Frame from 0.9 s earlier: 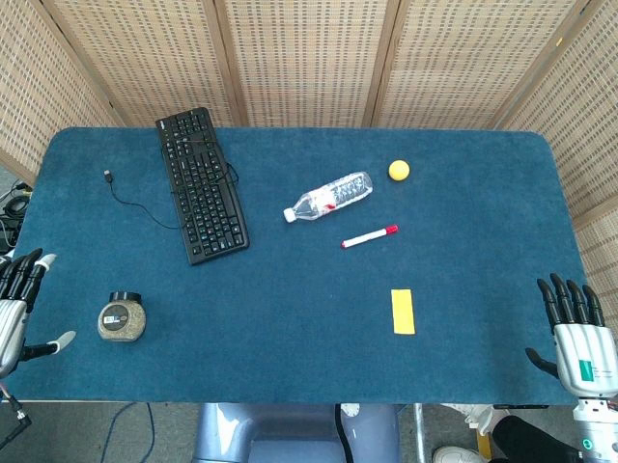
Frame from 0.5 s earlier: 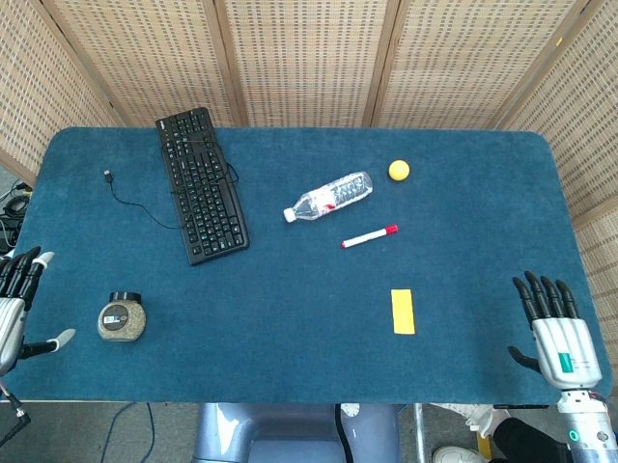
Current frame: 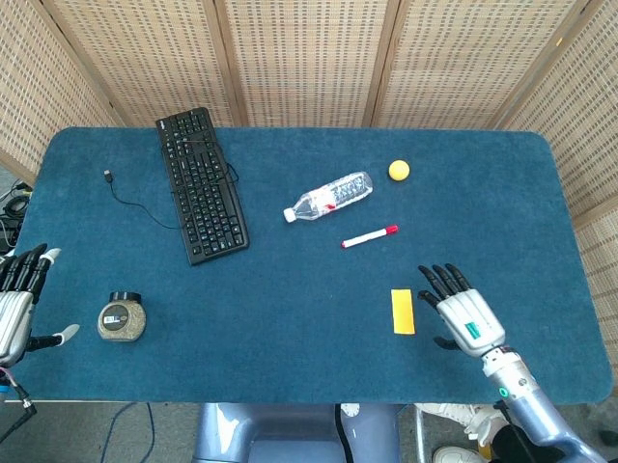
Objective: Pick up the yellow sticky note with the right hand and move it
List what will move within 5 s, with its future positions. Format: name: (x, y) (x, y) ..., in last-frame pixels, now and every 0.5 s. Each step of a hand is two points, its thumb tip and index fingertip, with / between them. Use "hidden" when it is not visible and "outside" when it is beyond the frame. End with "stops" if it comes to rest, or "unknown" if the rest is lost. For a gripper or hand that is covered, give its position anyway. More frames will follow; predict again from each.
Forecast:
left robot hand: (78, 326)/(59, 250) (82, 325)/(64, 250) (84, 324)/(66, 249) (86, 324)/(68, 249) (87, 324)/(69, 249) stops
right robot hand: (435, 340)/(419, 295) (421, 339)/(405, 305) (414, 338)/(399, 310) (411, 337)/(398, 309) (407, 332)/(395, 303) (403, 321)/(391, 291) (407, 333)/(394, 306) (408, 331)/(399, 313) (407, 328)/(402, 318) (406, 326)/(402, 320) (403, 305)/(400, 298)

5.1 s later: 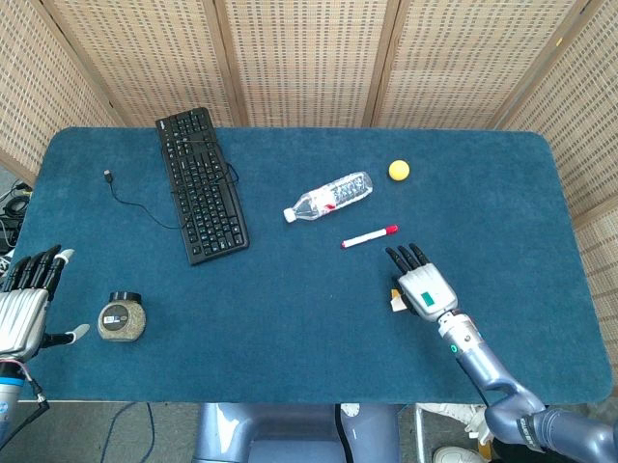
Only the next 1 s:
yellow sticky note: (400, 300) (404, 244) (323, 290)
right robot hand: (403, 298)/(400, 291) (406, 243)/(403, 237) (331, 282)/(328, 277)

